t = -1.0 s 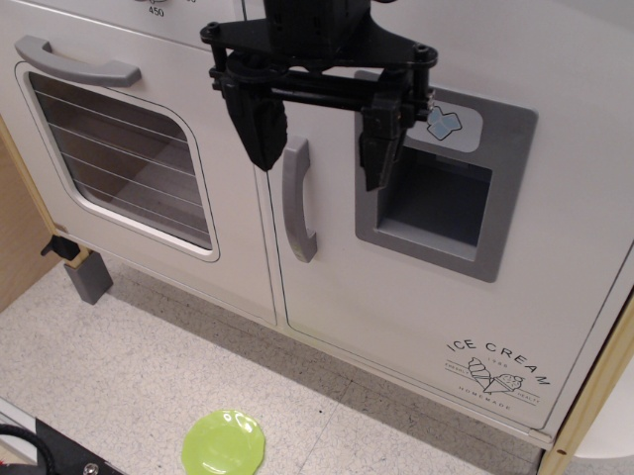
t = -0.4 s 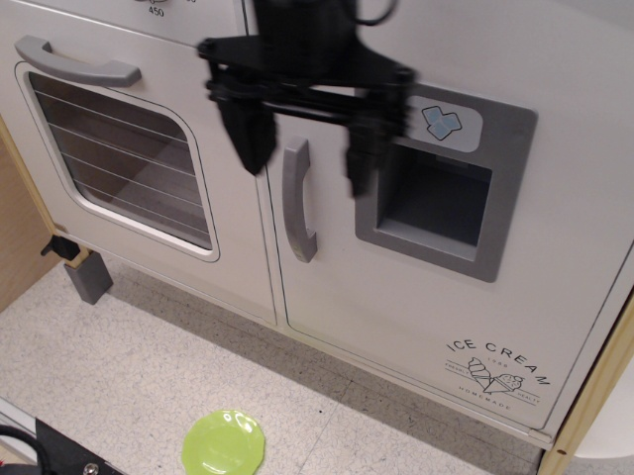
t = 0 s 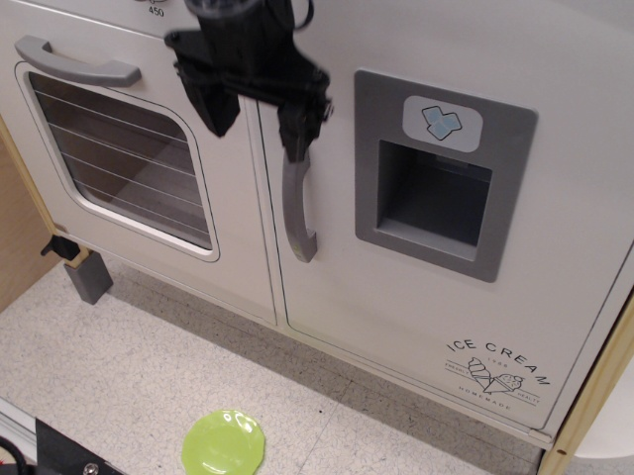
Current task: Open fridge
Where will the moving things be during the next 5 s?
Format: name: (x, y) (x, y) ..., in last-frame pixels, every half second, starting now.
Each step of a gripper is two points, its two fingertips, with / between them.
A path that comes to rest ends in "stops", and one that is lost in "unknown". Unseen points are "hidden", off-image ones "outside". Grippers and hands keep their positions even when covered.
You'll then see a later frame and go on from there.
white toy fridge door: (436, 186) (436, 186) (436, 186) (436, 186) (425, 200) (419, 210) (421, 207) (422, 205) (422, 205) (420, 212) (408, 249)
black robot gripper: (220, 137)/(296, 162) (236, 177)/(299, 207) (255, 194)/(307, 216) (274, 197)/(300, 208) (262, 228)/(285, 238) (203, 226)/(241, 231) (124, 181)/(186, 175) (65, 138)/(146, 122) (85, 107)/(168, 80) (129, 99)/(206, 77) (142, 176)/(218, 155)

